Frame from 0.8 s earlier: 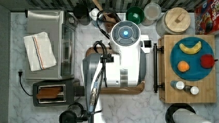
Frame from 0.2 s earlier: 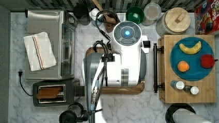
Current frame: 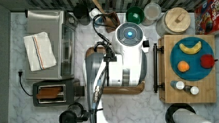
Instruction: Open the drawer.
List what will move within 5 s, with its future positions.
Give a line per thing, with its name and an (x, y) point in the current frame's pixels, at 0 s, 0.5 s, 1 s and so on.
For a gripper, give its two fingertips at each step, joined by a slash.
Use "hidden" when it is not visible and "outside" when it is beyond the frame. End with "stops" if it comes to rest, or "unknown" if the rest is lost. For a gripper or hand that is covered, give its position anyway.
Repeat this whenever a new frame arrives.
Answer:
wooden drawer with black handle: (183, 69) (183, 69) (183, 69) (183, 69) (183, 69) (183, 69) (183, 69) (183, 69) (183, 69) (183, 69) (178, 69)
gripper: (128, 61)/(113, 52) (138, 63)/(121, 60) (150, 55)/(133, 55) (163, 60)/(146, 62) (172, 62)/(155, 62) (165, 64)/(149, 64) (163, 66)/(148, 67) (163, 67)/(148, 68) (159, 68)/(145, 69) (159, 70)/(145, 69) (156, 69)/(143, 65)

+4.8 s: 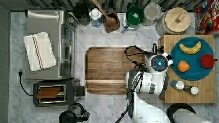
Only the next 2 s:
wooden drawer with black handle: (183, 69) (171, 69) (159, 69) (152, 69) (150, 69)
bag of potato chips: hidden hidden (157, 61) (150, 61) (148, 61)
pale wooden block: hidden hidden (158, 79) (150, 79) (148, 79)
gripper: (158, 70)/(145, 66) (149, 67)/(135, 64) (131, 66)/(118, 65) (122, 69)/(108, 68) (122, 69)/(108, 68)

